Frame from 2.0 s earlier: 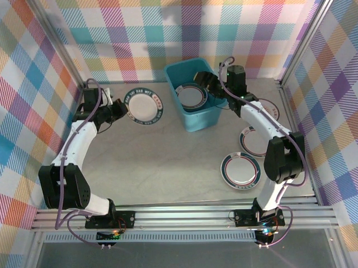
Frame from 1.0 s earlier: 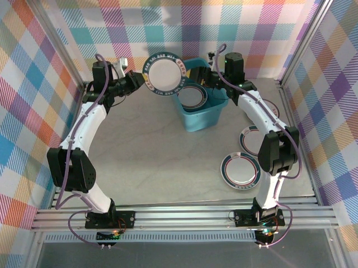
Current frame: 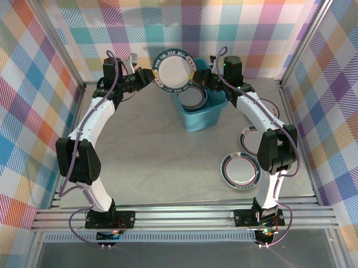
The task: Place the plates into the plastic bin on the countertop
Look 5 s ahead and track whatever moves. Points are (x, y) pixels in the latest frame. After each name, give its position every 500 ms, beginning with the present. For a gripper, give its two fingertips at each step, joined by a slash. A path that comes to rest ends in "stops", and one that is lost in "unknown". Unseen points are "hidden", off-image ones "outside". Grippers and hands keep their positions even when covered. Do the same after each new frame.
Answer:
white plate with lettered green rim: (174, 71) (187, 72) (192, 80) (193, 87) (191, 93) (190, 95) (190, 95) (190, 95) (191, 97) (193, 101) (193, 101)
robot's left gripper: (156, 75)/(157, 74) (154, 62)/(160, 57) (147, 66)/(152, 60) (146, 71)/(150, 66) (142, 74)/(147, 69) (142, 75)/(147, 70) (142, 76)/(147, 71) (143, 77)/(148, 72) (148, 83)/(153, 79) (153, 93)/(159, 90) (159, 108)/(167, 106)
robot's right gripper: (191, 77)/(191, 77) (201, 80)/(201, 81) (204, 89)/(204, 90) (201, 92)/(201, 93) (197, 98)/(197, 99) (194, 98)/(194, 98) (192, 98)/(194, 108) (189, 93)/(197, 109) (193, 86)/(204, 101) (193, 90)/(208, 103) (198, 87)/(216, 95)

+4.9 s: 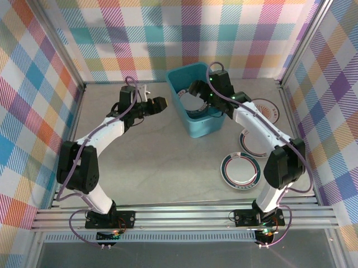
white plate with green and red rim: (241, 171) (241, 171) (241, 171) (241, 171) (241, 171) (241, 171) (242, 171) (242, 171) (244, 158) (246, 146) (244, 123)
teal plastic bin: (199, 99) (199, 99) (195, 99) (191, 100) stops
robot's left gripper: (159, 105)/(166, 102) (167, 133)/(174, 132) (181, 146)/(189, 147) (198, 156)/(206, 158) (219, 165)/(226, 169) (220, 166)/(228, 169) (224, 165)/(231, 168) (225, 165)/(229, 166) (226, 165)/(227, 165) (225, 158)/(225, 159) (225, 114)/(225, 114)
robot's right gripper: (195, 88)/(211, 97) (220, 86)/(238, 93) (212, 100)/(227, 105) (201, 108)/(215, 113) (229, 107)/(247, 112) (231, 120)/(249, 125) (231, 120)/(249, 127) (231, 123)/(248, 130) (232, 122)/(249, 130) (235, 117)/(252, 125) (248, 80)/(268, 85)

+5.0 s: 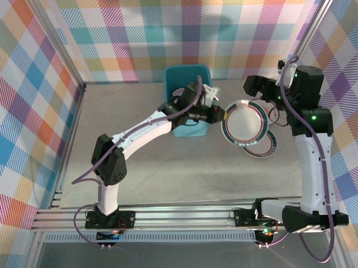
white plate with green and red rim: (244, 123) (220, 89) (221, 78) (220, 79) (218, 79) (217, 79) (215, 80) (201, 83) (191, 83) (185, 85) (186, 89)
robot's left gripper: (225, 115)/(225, 115) (201, 87)/(201, 87) (199, 76)/(200, 76) (199, 78)/(199, 78) (198, 77)/(198, 77) (195, 76)/(197, 76) (188, 72)/(193, 70) (156, 76)/(162, 72) (150, 98)/(153, 96) (157, 110)/(160, 109) (168, 116)/(171, 114)
robot's right gripper: (248, 80)/(268, 85) (244, 88)/(259, 91) (236, 88)/(245, 91) (238, 86)/(242, 88) (237, 85)/(237, 85) (236, 86)/(236, 86) (235, 87)/(235, 87) (217, 90)/(217, 90) (201, 92)/(202, 92) (197, 92)/(197, 92) (196, 96)/(196, 97)

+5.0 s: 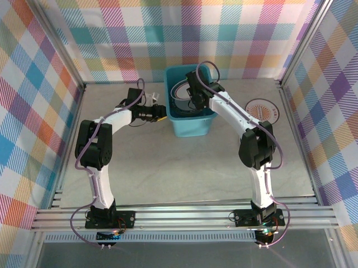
white plate with green and red rim: (186, 89) (186, 92) (186, 95) (187, 97) (187, 98) stops
robot's left gripper: (168, 116)/(171, 114) (168, 115)/(172, 113) (159, 110)/(162, 108) (158, 110)/(161, 108) (158, 110)/(161, 108) (157, 111)/(160, 109) (155, 99)/(158, 97) (151, 91)/(155, 89) (151, 91)/(156, 89) (152, 97)/(156, 94) (153, 97)/(158, 95)
robot's right gripper: (196, 96)/(196, 97) (195, 100)/(196, 100) (193, 103)/(193, 103) (192, 107)/(192, 107) (191, 108)/(191, 112) (188, 100)/(192, 115) (183, 76)/(197, 90) (235, 87)/(251, 97) (264, 131)/(276, 143) (265, 143)/(274, 153) (265, 145)/(272, 153)

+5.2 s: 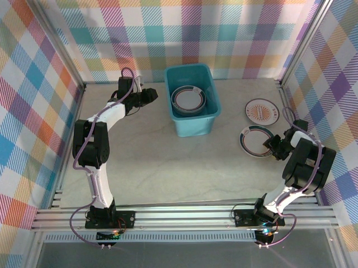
white plate with green and red rim: (258, 141) (255, 139) (245, 113) (235, 86) (203, 76) (194, 78) (194, 84) (192, 89) (190, 93) (189, 96) (189, 97)
robot's left gripper: (153, 97)/(158, 95) (154, 98)/(159, 96) (155, 98)/(159, 95) (157, 94)/(162, 92) (161, 100)/(165, 97) (167, 107)/(171, 105) (168, 109)/(172, 107) (168, 109)/(172, 107) (168, 111)/(172, 108) stops
robot's right gripper: (265, 147)/(271, 153) (267, 148)/(268, 150) (270, 142)/(270, 143) (267, 110)/(267, 110) (215, 80)/(215, 80) (203, 83)/(203, 83) (200, 91)/(200, 91) (197, 99)/(198, 99) (193, 100)/(193, 100) (192, 104)/(193, 104) (190, 105)/(193, 115)

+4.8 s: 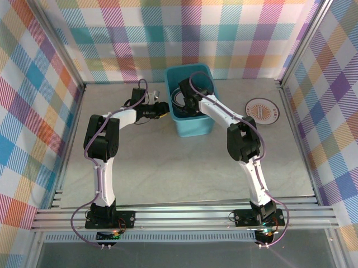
robot's left gripper: (169, 112)/(173, 110) (168, 112)/(172, 110) (166, 111)/(170, 109) (160, 102)/(164, 100) (157, 103)/(162, 101) (156, 106)/(161, 103) (156, 105)/(161, 103) (156, 104)/(161, 101) (157, 107)/(162, 104) stops
robot's right gripper: (191, 105)/(192, 108) (186, 99)/(194, 116) (186, 87)/(200, 100) (256, 95)/(263, 111) (269, 125)/(272, 137) (269, 120)/(271, 131) (269, 120)/(271, 130) (269, 123)/(270, 129) (269, 123)/(270, 129) (269, 122)/(269, 126) (269, 121)/(269, 122)

